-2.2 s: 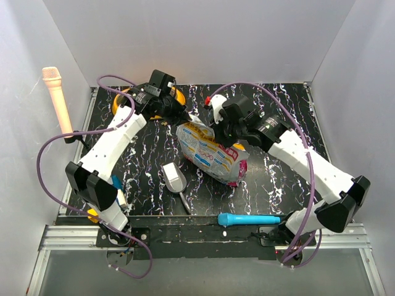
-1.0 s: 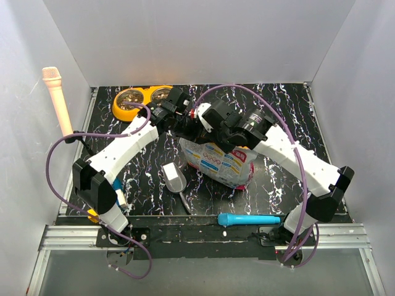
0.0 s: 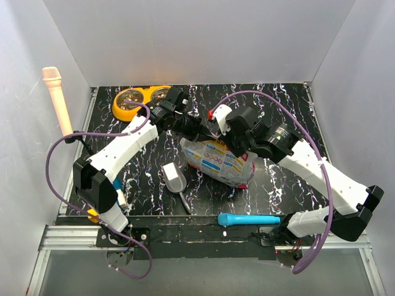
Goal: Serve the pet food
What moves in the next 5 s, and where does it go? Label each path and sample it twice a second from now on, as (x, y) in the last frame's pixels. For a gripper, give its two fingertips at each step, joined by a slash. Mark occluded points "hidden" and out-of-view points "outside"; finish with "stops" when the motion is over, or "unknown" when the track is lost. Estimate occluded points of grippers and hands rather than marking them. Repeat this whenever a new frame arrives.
robot's left gripper: (213, 138)/(213, 137) (213, 138)/(214, 137) (207, 133)/(208, 132) (199, 128)/(202, 121) (198, 124)/(198, 123) (199, 124)/(199, 123) stops
robot's right gripper: (231, 145)/(232, 144) (232, 146)/(232, 146) (238, 146)/(239, 145) (237, 149)/(239, 147) (227, 147)/(234, 140) (207, 128)/(211, 123) (208, 128)/(208, 126) (217, 132)/(218, 131) (225, 140)/(226, 137) (228, 141)/(231, 138) (233, 146)/(238, 141)

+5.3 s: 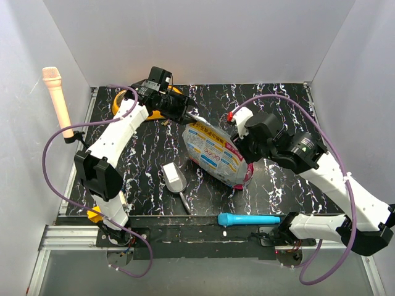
robot's left gripper: (196, 121)/(200, 110) (195, 121)/(199, 112) (197, 119)/(197, 118) (198, 118)/(199, 117) (197, 119)/(198, 118) (194, 124)/(200, 108) (190, 134)/(198, 113) (189, 136)/(197, 115) (189, 138)/(197, 118) (189, 139)/(197, 118) (186, 91)/(196, 66)
robot's right gripper: (239, 152)/(248, 144) (230, 150)/(240, 141) (227, 135)/(230, 132) (229, 134)/(230, 134) (230, 138)/(243, 132) (223, 146)/(235, 137) (218, 141)/(231, 132) (217, 141)/(230, 133) (211, 150)/(225, 139) (209, 146)/(224, 135) (227, 111)/(251, 101)

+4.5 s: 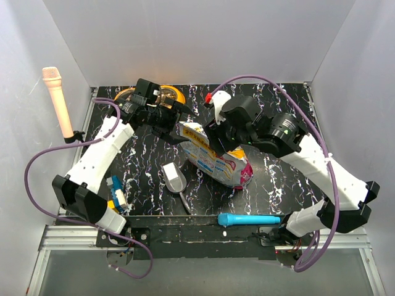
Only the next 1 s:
robot's left gripper: (189, 139)/(197, 118) (186, 85)/(195, 60) (153, 28)/(169, 12)
robot's right gripper: (209, 146)/(224, 134) (231, 107)/(256, 97) (344, 46)/outside

